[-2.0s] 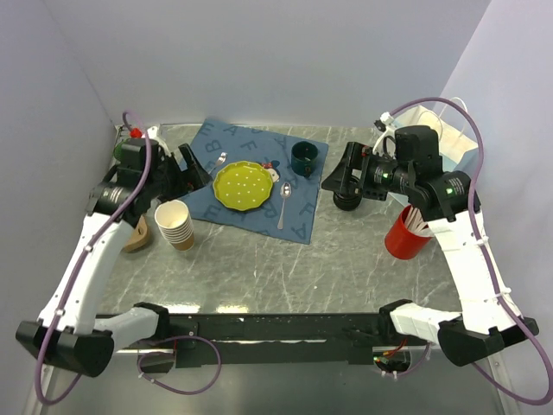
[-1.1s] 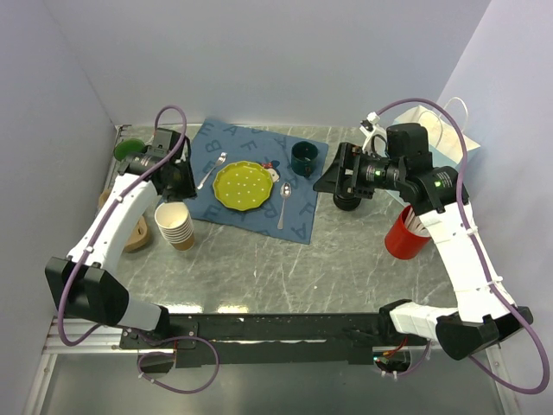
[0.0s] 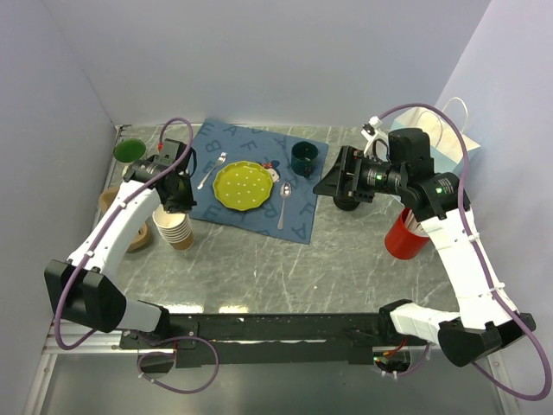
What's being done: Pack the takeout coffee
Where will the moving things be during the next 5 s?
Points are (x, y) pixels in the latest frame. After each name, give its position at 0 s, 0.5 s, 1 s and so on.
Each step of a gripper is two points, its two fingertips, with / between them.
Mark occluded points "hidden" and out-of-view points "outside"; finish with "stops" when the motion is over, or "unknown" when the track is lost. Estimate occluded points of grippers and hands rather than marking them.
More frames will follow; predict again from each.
brown paper cup: (173, 222) (172, 220) (169, 217) (169, 213) (176, 203) (186, 183) (244, 220) (263, 248) (270, 259) stops
stack of paper cups: (175, 230) (182, 225) (181, 225) (183, 222) (187, 218) (188, 215) (188, 215) (188, 215) (188, 215) (188, 216) (185, 219)
robot's left gripper: (186, 211)/(186, 211) (180, 206)/(180, 206) (177, 205)/(177, 205) (181, 201)/(181, 201) (187, 190)/(187, 190) (198, 170)/(198, 170) (261, 215)/(261, 215) (282, 255)/(283, 255) (278, 232)/(298, 240) (183, 196)/(206, 194) (189, 210)/(205, 210)
robot's right gripper: (315, 189)/(335, 193) (314, 191)/(333, 196) (310, 192)/(329, 198) (308, 192)/(327, 197) (307, 192)/(326, 197) (309, 188)/(329, 193) (337, 192)/(363, 200) (356, 190)/(383, 200) (354, 191)/(382, 200) (350, 192)/(378, 200) (345, 192)/(373, 200)

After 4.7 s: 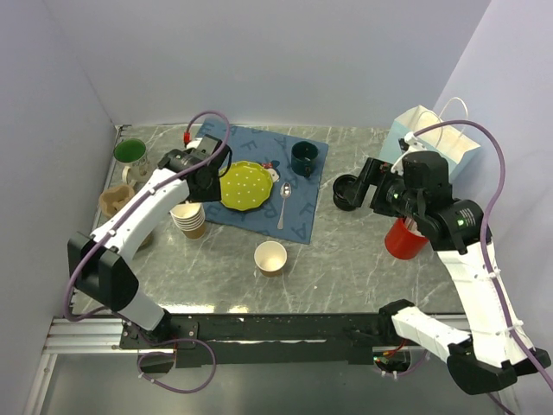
stack of paper cups: (188, 217) (182, 220) (176, 224) (171, 227) stops
robot's left gripper: (185, 201)/(207, 199) (190, 214)/(201, 214) (175, 225)/(187, 225) (170, 193)/(200, 188) (204, 189)/(234, 185) (213, 192)/(241, 189) stops
robot's right gripper: (347, 192)/(374, 200) (344, 191)/(372, 199) (343, 190)/(371, 197) (339, 191)/(365, 197) (361, 176)/(377, 178) (357, 177)/(370, 176) (356, 182)/(367, 181) (358, 184)/(366, 183) (360, 184)/(365, 183) (362, 183)/(365, 182) (363, 180)/(364, 179)

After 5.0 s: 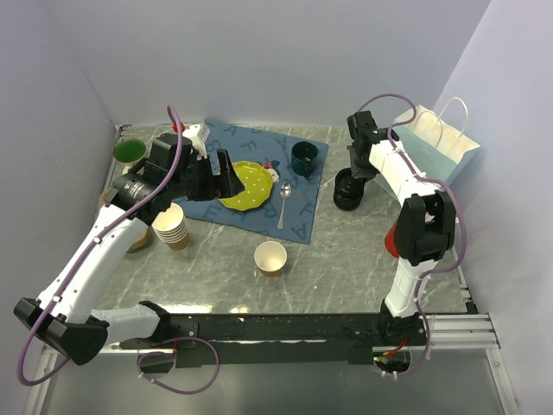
brown paper cup: (270, 259) (270, 259) (270, 259) (270, 259) (270, 259) (270, 259) (270, 259) (270, 259) (278, 258) (283, 259) (283, 259)
black cup lid: (350, 181) (313, 183) (283, 184) (283, 186) (282, 187) (280, 183) (277, 178) (271, 183) (248, 243) (207, 292) (186, 301)
robot's left gripper: (214, 190)/(243, 187) (236, 172)/(262, 169) (247, 175)/(267, 173) (246, 172)/(268, 170) (258, 184)/(276, 184) (266, 184)/(269, 184) (273, 174)/(274, 173) (278, 152)/(275, 150) (276, 155)/(275, 155) (246, 164)/(259, 154) (196, 259)/(215, 246)
robot's right gripper: (363, 181)/(365, 180) (315, 171)/(316, 170) (299, 178)/(300, 177) (299, 184)/(300, 183) (297, 184)/(298, 183) (290, 181)/(297, 179) (310, 183)/(325, 177) (313, 174)/(325, 166) (294, 157)/(300, 153) (323, 183)/(334, 181) (320, 202)/(330, 200)

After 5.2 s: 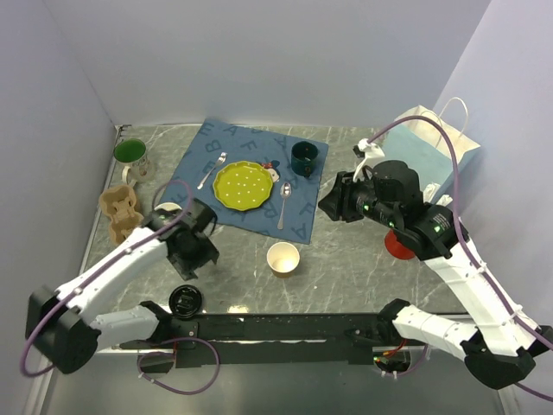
black cup lid: (186, 301) (186, 301) (200, 288) (243, 234) (268, 206) (272, 214) (271, 216) (281, 208) (295, 199) (291, 227) (284, 244)
robot's left gripper: (196, 276)/(213, 263) (194, 297)/(206, 288) (205, 288)/(206, 287) (264, 222)/(267, 221) (273, 209)/(273, 209) (271, 216)/(270, 216) (270, 215)/(269, 215) (272, 216)/(268, 214) (244, 204)/(254, 195) (190, 201)/(215, 188) (162, 202)/(189, 187)
robot's right gripper: (320, 202)/(330, 200) (328, 210)/(338, 208) (329, 210)/(339, 208) (307, 210)/(316, 208) (296, 209)/(302, 203) (289, 201)/(295, 193) (277, 207)/(280, 201) (278, 204)/(278, 204) (308, 186)/(308, 186) (307, 222)/(307, 222) (297, 238)/(297, 238)

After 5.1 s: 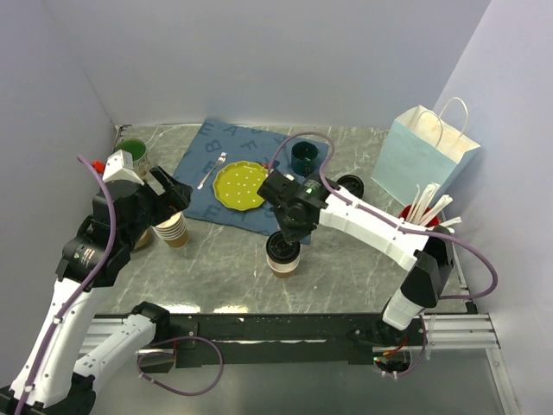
robot's left gripper: (162, 202)/(189, 187) (161, 201)/(189, 187) (161, 201)/(189, 187) (162, 201)/(189, 187) (163, 202)/(190, 187) (169, 204)/(196, 190) (226, 227)/(244, 220) (262, 249)/(274, 246) (262, 253)/(272, 251) (260, 252)/(271, 250) (256, 254)/(267, 253)
robot's right gripper: (295, 240)/(295, 240) (295, 247)/(295, 247) (293, 246)/(293, 246) (295, 250)/(295, 250) (294, 250)/(294, 250) (289, 253)/(296, 251) (290, 244)/(305, 241) (286, 248)/(300, 244) (285, 251)/(296, 248) (285, 252)/(292, 251) (284, 253)/(292, 251)

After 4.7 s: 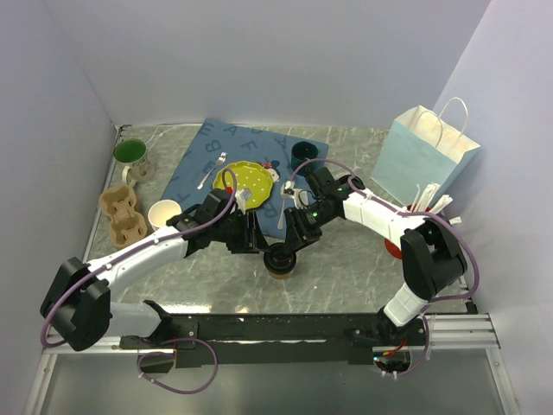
robot's left gripper: (258, 251)/(269, 249) (257, 255)/(267, 253) (259, 255)/(268, 253) (256, 246)/(265, 244) (254, 255)/(263, 254) (257, 258)/(264, 256) (257, 258)/(265, 256) (249, 261)/(262, 259) (249, 255)/(264, 252) (256, 237)/(270, 236) (263, 247)/(275, 247)
robot's right gripper: (284, 253)/(292, 251) (284, 253)/(292, 251) (285, 254)/(291, 252) (285, 254)/(291, 252) (285, 254)/(291, 252) (285, 255)/(291, 254) (287, 254)/(292, 253) (287, 252)/(298, 249) (288, 241)/(303, 241) (288, 248)/(303, 252) (294, 265)/(302, 267)

